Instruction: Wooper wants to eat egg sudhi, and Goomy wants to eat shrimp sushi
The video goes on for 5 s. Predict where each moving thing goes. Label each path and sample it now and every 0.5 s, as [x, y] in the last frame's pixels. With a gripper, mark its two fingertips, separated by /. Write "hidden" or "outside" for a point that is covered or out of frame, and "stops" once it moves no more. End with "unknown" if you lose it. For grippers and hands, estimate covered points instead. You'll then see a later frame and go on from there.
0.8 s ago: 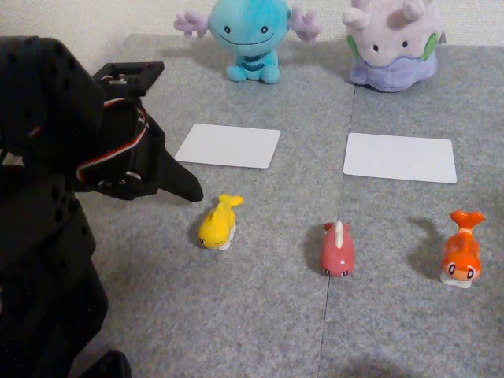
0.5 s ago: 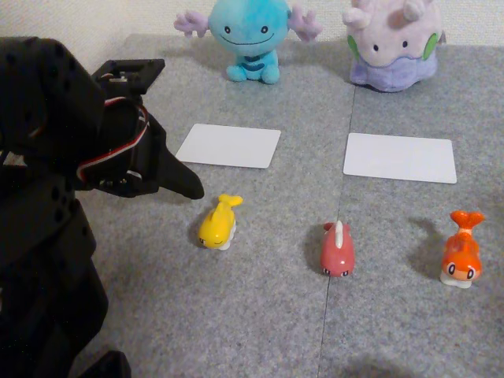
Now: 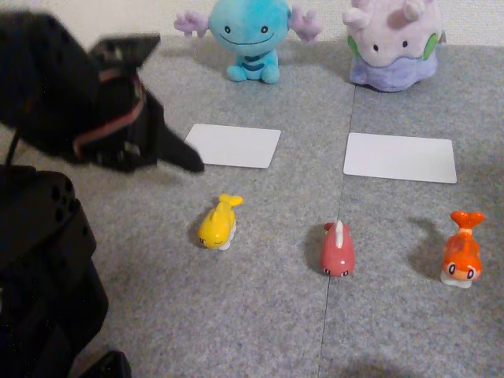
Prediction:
yellow fish-shaped sushi toy: [219, 224] [219, 224] [219, 224] [219, 224] [217, 217] [218, 195] [222, 163] [225, 137] stops
gripper: [140, 184]/[180, 184] [134, 115]/[181, 108] [177, 222]/[223, 221] [201, 253]/[242, 256] [210, 244]/[217, 244] [220, 153]/[227, 153] [220, 144]/[225, 144] [224, 153]/[240, 153] [215, 122]/[268, 122] [328, 76]/[410, 69] [390, 262]/[468, 282]

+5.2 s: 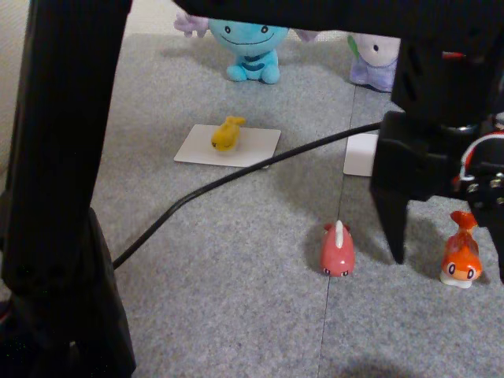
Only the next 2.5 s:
orange fish-shaped sushi toy: [461, 252] [458, 253] [436, 184] [413, 116] [410, 140] [392, 137]
gripper: [406, 267]/[469, 283] [441, 280]/[450, 282] [425, 229]/[433, 230] [394, 99]/[401, 99] [402, 160]/[409, 161] [387, 156]/[394, 156]

